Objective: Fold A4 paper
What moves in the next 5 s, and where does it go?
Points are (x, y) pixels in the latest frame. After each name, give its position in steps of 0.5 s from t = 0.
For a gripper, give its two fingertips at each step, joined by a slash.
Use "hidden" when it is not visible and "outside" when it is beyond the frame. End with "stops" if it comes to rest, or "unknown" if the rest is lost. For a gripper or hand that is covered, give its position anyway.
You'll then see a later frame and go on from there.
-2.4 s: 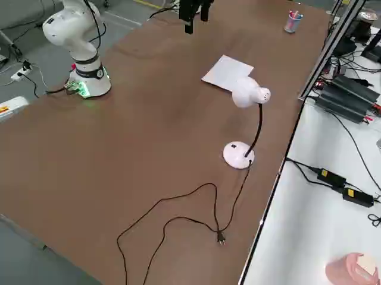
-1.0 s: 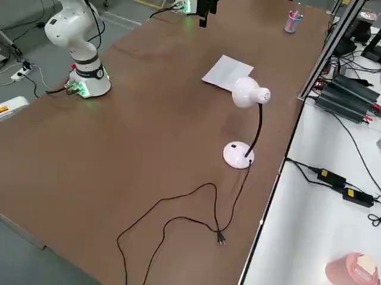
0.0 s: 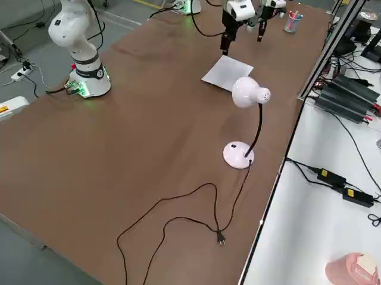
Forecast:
left gripper: (224, 55)/(232, 41) (223, 65)/(230, 51) (221, 74)/(229, 61) (221, 78)/(228, 65) (220, 80)/(227, 67) (219, 84)/(226, 72) (218, 89)/(225, 77) (216, 92)/(224, 81) (215, 94)/(222, 83) (215, 92)/(220, 84) (215, 90)/(218, 85)
right gripper: (258, 41)/(260, 41) (254, 51)/(255, 51) (249, 62)/(251, 62) (247, 67)/(249, 67) stops

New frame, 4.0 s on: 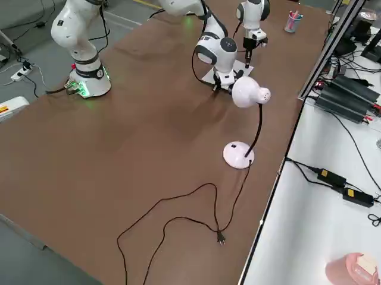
white A4 paper sheet: (228, 73) (228, 73) (228, 73) (228, 73) (229, 72) (229, 71) (230, 69) (231, 68) stops
left gripper: (215, 94)/(222, 83) (215, 92)/(220, 84) (215, 90)/(218, 85) (215, 88)/(217, 86) (216, 85)/(218, 83) (217, 83)/(219, 80) (218, 80)/(220, 78) (219, 78)/(221, 76) (221, 76)/(223, 73) (223, 73)/(224, 71) (224, 71)/(226, 68)

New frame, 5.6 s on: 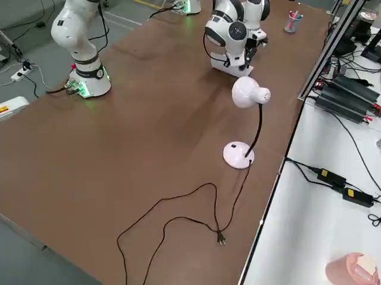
right gripper: (246, 68)/(248, 68) (246, 68)/(248, 68) (246, 68)/(248, 68) (246, 68)/(248, 68) (246, 68)/(248, 68) (248, 65)/(249, 65) (251, 59)/(252, 59) (255, 53)/(257, 53) (260, 48)/(261, 48) (267, 42)/(269, 42) (275, 35)/(277, 35)

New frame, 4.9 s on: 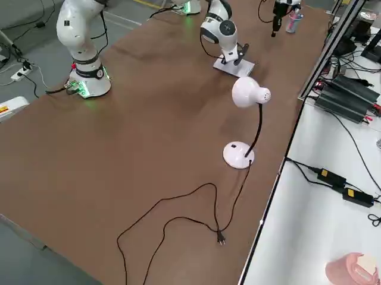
left gripper: (223, 64)/(224, 62) (217, 66)/(219, 64) (217, 67)/(219, 64) (216, 68)/(218, 65) (217, 69)/(219, 67) (220, 72)/(222, 69) (224, 74)/(226, 72) (228, 75)/(230, 73) (232, 77)/(234, 75) (236, 79)/(238, 76) (240, 76)/(241, 74)
right gripper: (272, 36)/(274, 36) (285, 28)/(287, 28) (287, 27)/(289, 27) (289, 25)/(291, 25) (291, 23)/(293, 23) outside outside outside outside outside outside

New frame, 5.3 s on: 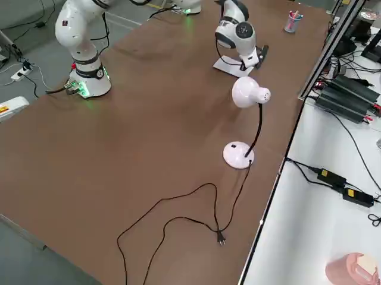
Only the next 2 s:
left gripper: (242, 70)/(243, 68) (232, 52)/(234, 51) (210, 50)/(217, 44) (185, 52)/(198, 40) (170, 53)/(186, 38)

